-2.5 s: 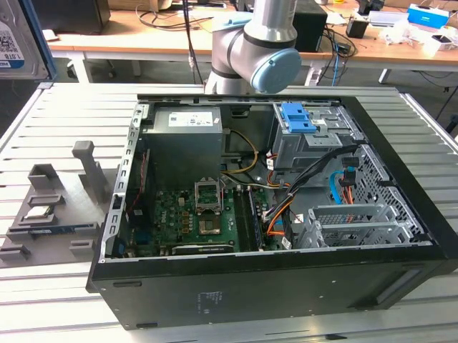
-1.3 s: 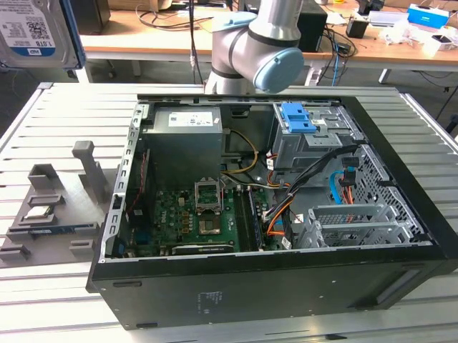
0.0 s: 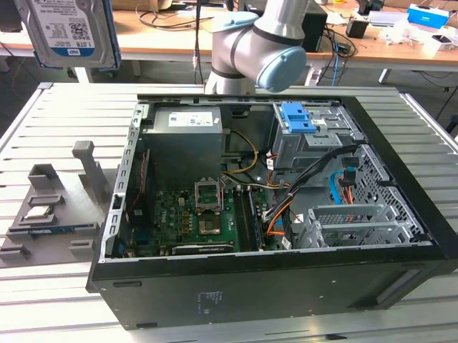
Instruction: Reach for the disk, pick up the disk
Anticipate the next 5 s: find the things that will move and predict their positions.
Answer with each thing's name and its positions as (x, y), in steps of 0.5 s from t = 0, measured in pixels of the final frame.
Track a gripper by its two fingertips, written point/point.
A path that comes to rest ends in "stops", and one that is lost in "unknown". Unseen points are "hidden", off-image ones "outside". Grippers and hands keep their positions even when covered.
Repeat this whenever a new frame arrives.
hard disk in blue caddy: (63, 7) (83, 7) (100, 7) (114, 8) (127, 11) (140, 14) (157, 17) (179, 19) (197, 19) (211, 20) (220, 20)
gripper: (45, 12)/(39, 20) (61, 11)/(56, 19) (82, 9)/(78, 17) (92, 9)/(88, 17) (102, 10)/(98, 18) (120, 16)/(118, 23) (137, 17)/(135, 25) (156, 17)/(155, 24) (176, 16)/(176, 23) (191, 16)/(192, 23) (200, 15)/(201, 22)

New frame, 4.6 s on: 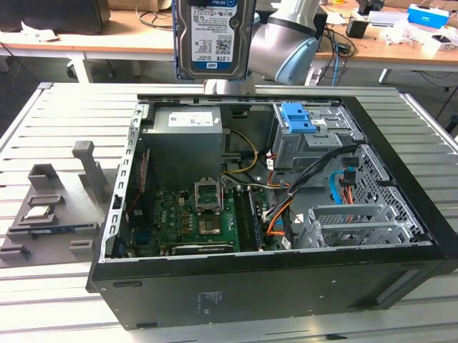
hard disk in blue caddy: (214, 20) (222, 20) (234, 21) (250, 22) (267, 24) (284, 25) (298, 26) (313, 28) (327, 29) stops
gripper: (194, 16)/(195, 23) (202, 15)/(203, 22) (211, 15)/(213, 22) (233, 14)/(236, 21) (249, 13)/(252, 20) (266, 13)/(270, 19) (284, 13)/(289, 19) (299, 13)/(305, 19) (310, 12)/(317, 19) stops

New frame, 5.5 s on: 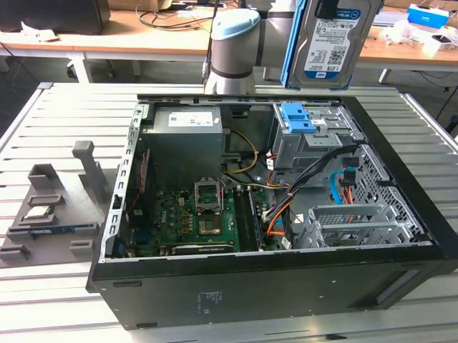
hard disk in blue caddy: (330, 33) (333, 36) (336, 40) (340, 44) (344, 49) (348, 54) (351, 59) (355, 63) (358, 68) (362, 73) (366, 79)
gripper: (313, 15)/(320, 22) (316, 19)/(323, 25) (319, 22)/(326, 29) (322, 26)/(330, 34) (326, 31)/(334, 39) (329, 35)/(338, 44) (333, 40)/(342, 49) (336, 45)/(346, 54) (340, 49)/(349, 59) (343, 53)/(353, 64) (346, 58)/(357, 69)

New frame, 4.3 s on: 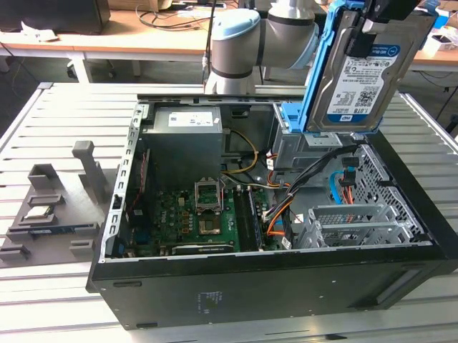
hard disk in blue caddy: (360, 71) (364, 76) (368, 82) (372, 88) (377, 94) (382, 101) (388, 110) (394, 118) (400, 126) (400, 131) (396, 134)
gripper: (342, 52)/(352, 62) (345, 56)/(355, 67) (348, 61)/(359, 72) (353, 67)/(364, 79) (357, 72)/(369, 85) (360, 77)/(373, 90) (365, 84)/(378, 98) (372, 93)/(386, 108) (380, 103)/(395, 120) (380, 110)/(395, 126) (376, 106)/(389, 123)

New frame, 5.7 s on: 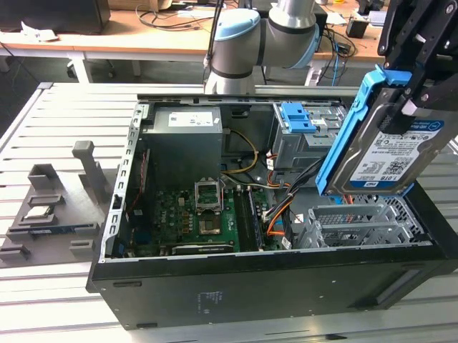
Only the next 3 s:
hard disk in blue caddy: (391, 139) (388, 145) (384, 150) (381, 156) (378, 162) (379, 167) (380, 171)
gripper: (376, 117)/(388, 135) (375, 124)/(386, 142) (374, 129)/(384, 147) (373, 134)/(383, 152) (371, 140)/(381, 158) (372, 148)/(381, 165) (374, 150)/(384, 167)

